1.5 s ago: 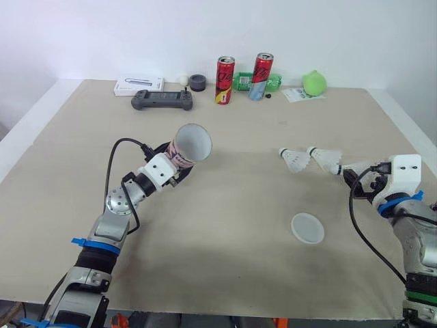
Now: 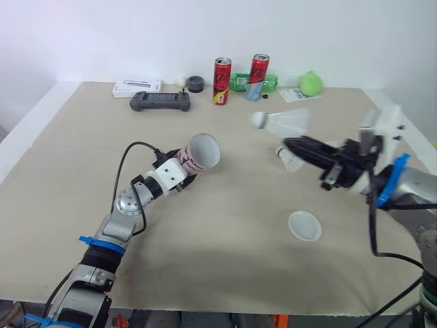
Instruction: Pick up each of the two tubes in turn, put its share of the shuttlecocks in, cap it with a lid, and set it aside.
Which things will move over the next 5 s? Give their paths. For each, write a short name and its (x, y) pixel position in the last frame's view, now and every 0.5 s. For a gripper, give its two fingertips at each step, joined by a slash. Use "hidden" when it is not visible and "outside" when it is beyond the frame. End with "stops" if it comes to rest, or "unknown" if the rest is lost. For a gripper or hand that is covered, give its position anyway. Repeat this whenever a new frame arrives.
white shuttlecock: (294, 159) (294, 159) (294, 159) (294, 159) (284, 154) (247, 151) hidden hidden hidden hidden hidden
right gripper: (283, 141)/(300, 136) (283, 154)/(304, 148) (283, 166)/(308, 159) (280, 172)/(307, 165) (270, 158)/(289, 153) (240, 158)/(255, 154) (229, 162)/(249, 147) (288, 156)/(313, 144) (318, 153)/(340, 147) (314, 154)/(331, 148) (293, 154)/(305, 149)

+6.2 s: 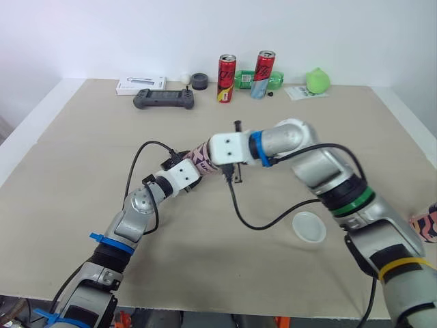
pink patterned shuttlecock tube: (206, 157) (206, 157) (208, 162) (209, 172) (208, 184) stops
white shuttlecock: hidden (216, 154) (211, 151) (208, 158) (208, 171) hidden hidden hidden hidden hidden hidden
round white plastic lid: (307, 227) (307, 227) (307, 227) (307, 226) (305, 224) (270, 200) (226, 170) (209, 162) (208, 166) stops
left gripper: (191, 151)/(206, 173) (191, 151)/(206, 173) (201, 163)/(221, 179) (206, 179)/(230, 191) (206, 191)/(229, 204) stops
right gripper: (208, 156)/(208, 152) (212, 152)/(212, 147) (260, 179)/(261, 161) (294, 203)/(295, 184) (299, 212)/(301, 205) (264, 189)/(265, 184) (218, 157)/(218, 152) (200, 149)/(199, 144) (199, 155)/(198, 151) stops

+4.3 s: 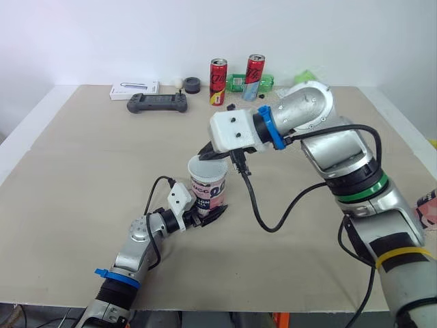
right gripper: (199, 159)/(197, 154) (199, 157)/(198, 153) (199, 155)/(198, 151) (200, 159)/(195, 146) (202, 168)/(191, 140) (205, 165)/(195, 138) (209, 155)/(204, 140) (207, 155)/(206, 136) (203, 160)/(202, 137) (200, 155)/(200, 150) (194, 154)/(193, 149)

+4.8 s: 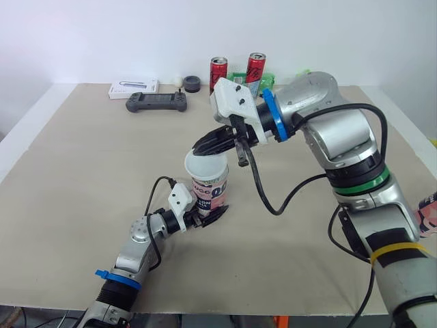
right gripper: (193, 153)/(193, 148) (194, 154)/(194, 149) (197, 156)/(196, 151) (197, 158)/(197, 154) (197, 159)/(196, 154) (196, 159)/(196, 154) (197, 161)/(197, 156) (196, 165)/(197, 148) (200, 154)/(200, 133) (202, 159)/(202, 146) (203, 179)/(203, 172)

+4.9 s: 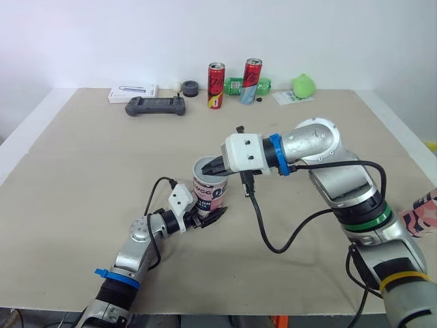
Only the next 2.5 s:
pink patterned shuttlecock tube: (210, 188) (208, 190) (207, 192) (205, 182) (225, 168) (356, 161)
round white plastic lid: (211, 169) (209, 172) (207, 174) (205, 163) (226, 149) (372, 142)
left gripper: (206, 193)/(227, 207) (187, 196)/(205, 214) (168, 199)/(182, 221) (167, 198)/(181, 222) (174, 185)/(191, 208) (232, 164)/(249, 190)
right gripper: (202, 174)/(201, 169) (206, 199)/(211, 184) (211, 225)/(221, 199) (198, 213)/(215, 188) (212, 194)/(232, 180) (325, 181)/(347, 175)

